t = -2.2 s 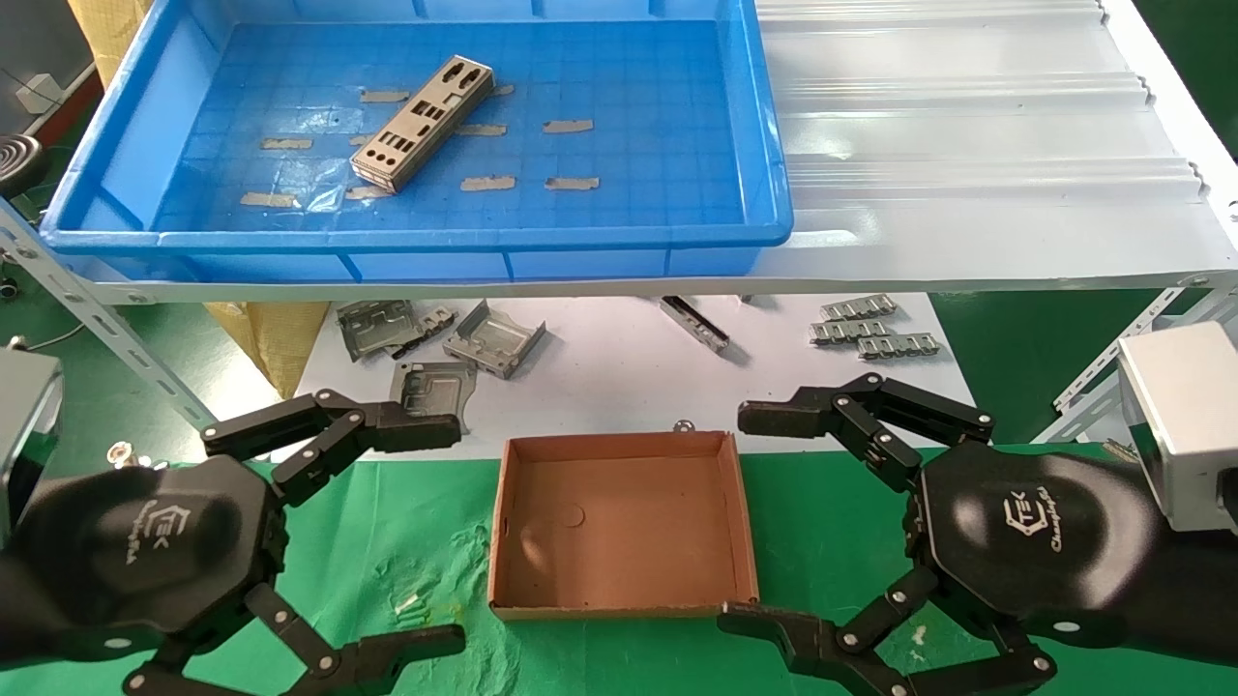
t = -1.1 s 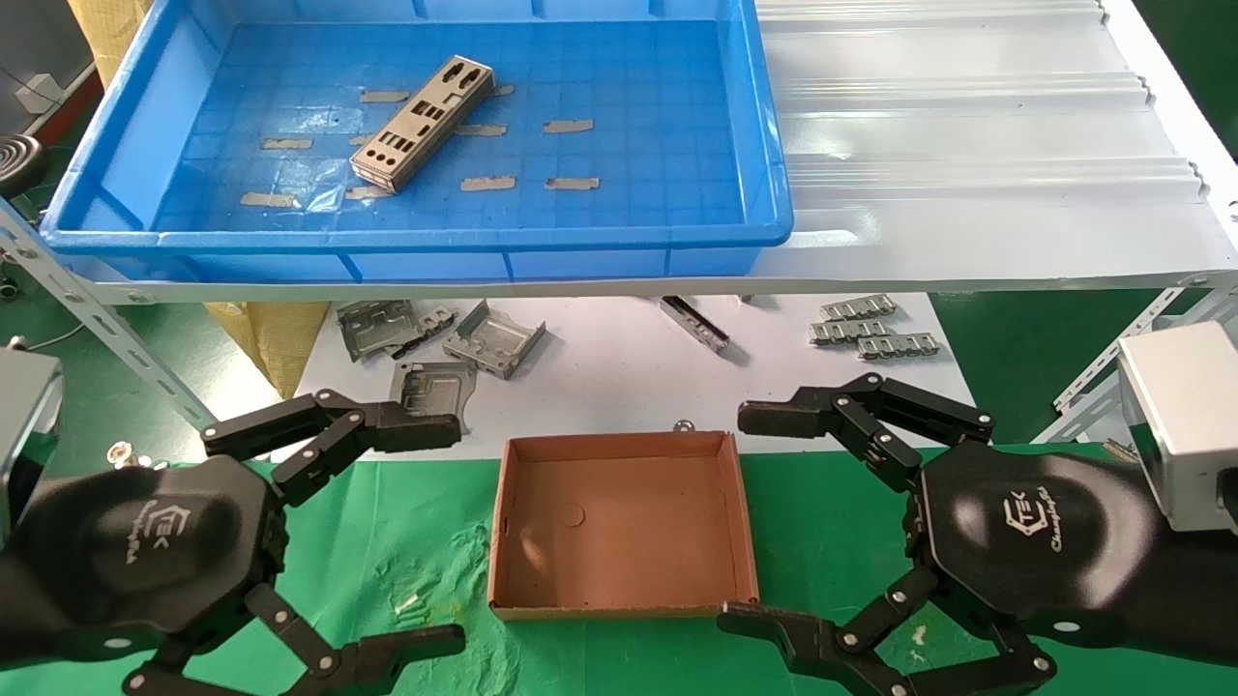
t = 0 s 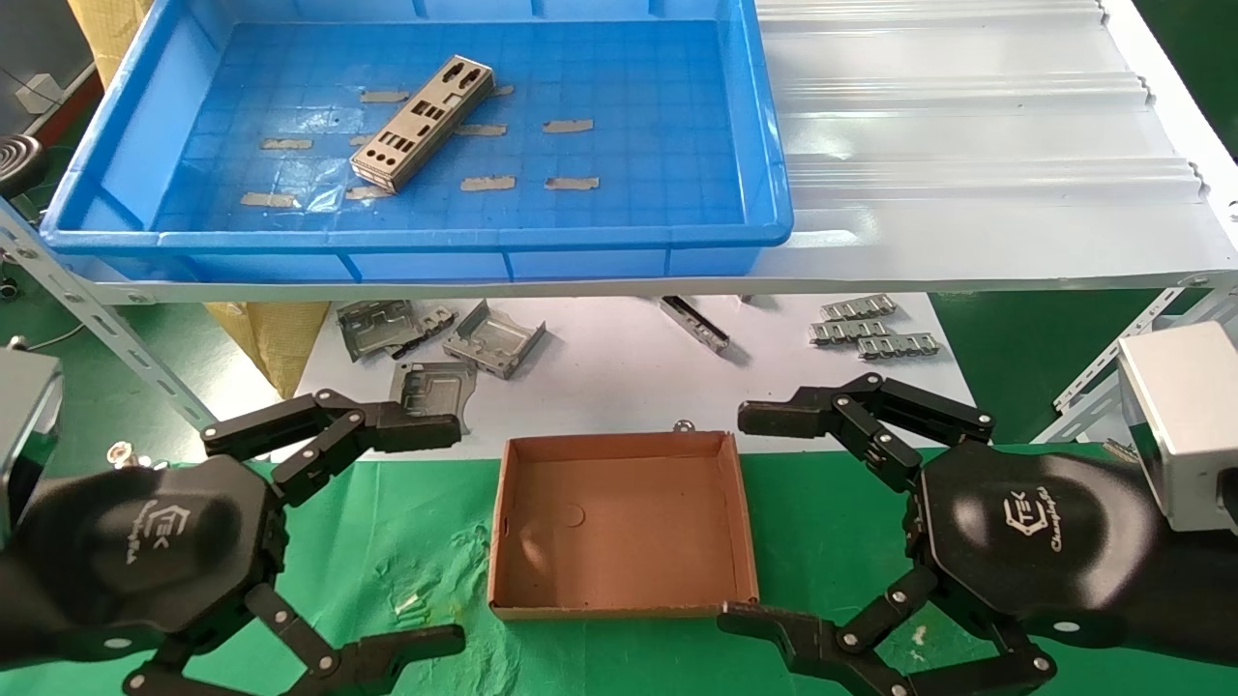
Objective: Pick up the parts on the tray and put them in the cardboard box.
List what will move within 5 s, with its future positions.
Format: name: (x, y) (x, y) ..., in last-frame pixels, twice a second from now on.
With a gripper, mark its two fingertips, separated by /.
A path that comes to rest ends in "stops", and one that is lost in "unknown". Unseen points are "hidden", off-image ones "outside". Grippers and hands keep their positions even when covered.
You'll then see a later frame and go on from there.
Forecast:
robot's left gripper: (437, 609)/(437, 440) (437, 609)/(437, 440) (437, 609)/(437, 440) (437, 609)/(437, 440) (437, 609)/(437, 440) (437, 609)/(437, 440) (437, 609)/(437, 440) (437, 609)/(437, 440) (446, 538)/(438, 383) (483, 211)/(441, 120) (472, 103)/(413, 45)
robot's right gripper: (729, 623)/(739, 420) (729, 623)/(739, 420) (729, 623)/(739, 420) (729, 623)/(739, 420) (729, 623)/(739, 420) (726, 617)/(736, 422) (711, 588)/(720, 440) (696, 538)/(701, 476) (695, 514)/(696, 498) stops

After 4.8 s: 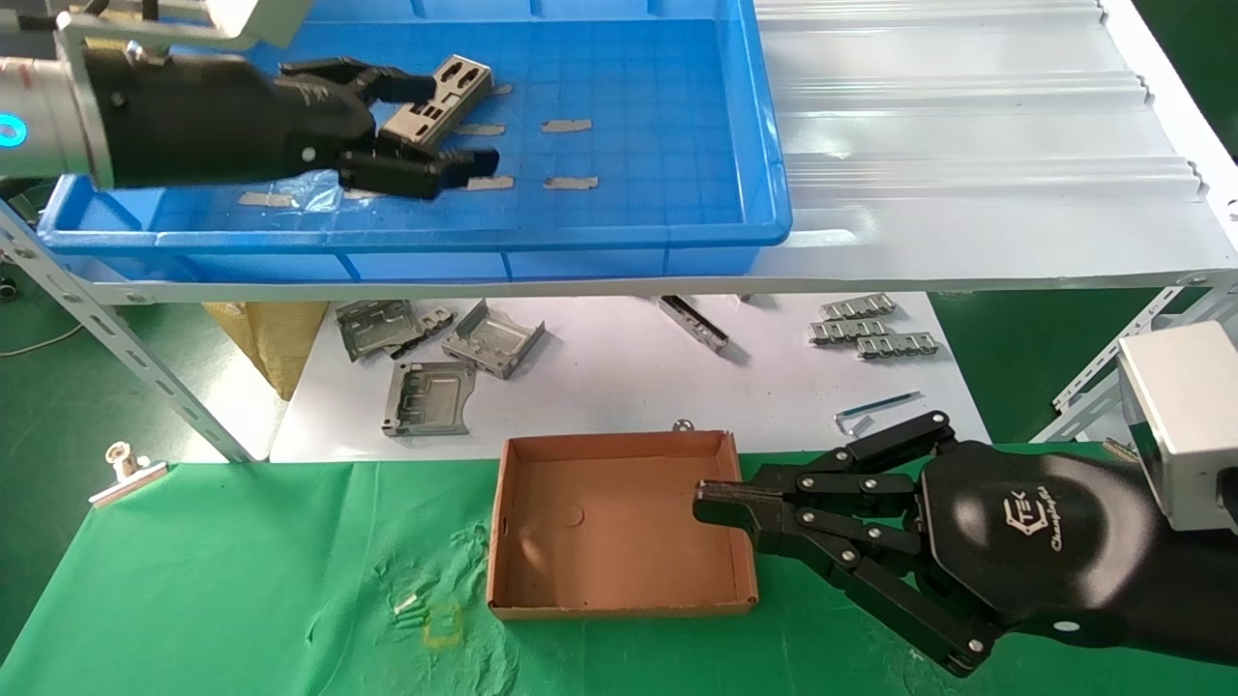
perforated metal I/O shield plate: (422, 120) (422, 120) (422, 120) (421, 119) (417, 99) (431, 71) (556, 269) (625, 456) (636, 489) (621, 483) (626, 490)
robot's left gripper: (480, 129)/(428, 62) (462, 94)/(401, 43) (463, 101)/(403, 55) (462, 95)/(413, 60) (453, 68)/(426, 49) (474, 1)/outside (581, 188)/(572, 151) (630, 429)/(630, 391) (653, 491)/(653, 459) (649, 493)/(650, 462) (660, 509)/(660, 463)
robot's right gripper: (695, 511)/(695, 501) (695, 511)/(695, 500) (695, 525)/(698, 487) (704, 570)/(712, 451) (722, 609)/(731, 427) (729, 622)/(738, 420) stops

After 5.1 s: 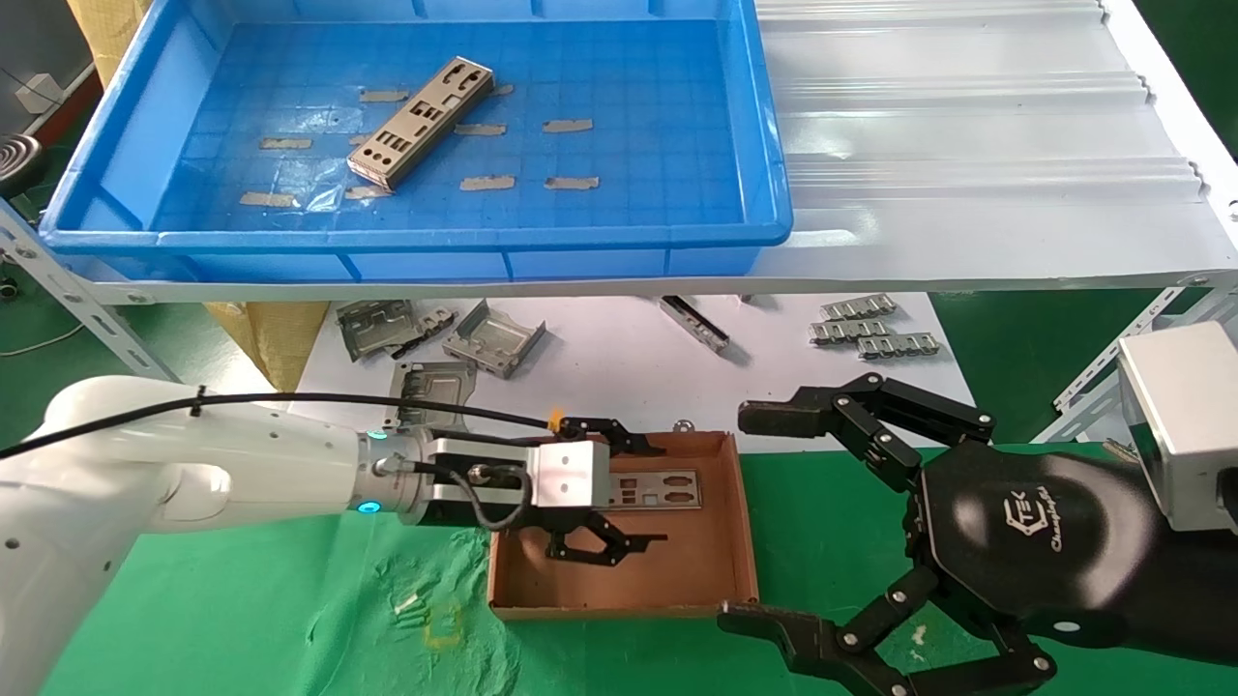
robot's left gripper: (663, 521)/(662, 467) (673, 559)/(666, 469) (654, 541)/(641, 441) (606, 507)/(586, 404) (543, 501)/(522, 387) (473, 548)/(462, 407) (430, 628)/(433, 450) (433, 619)/(435, 445) stops

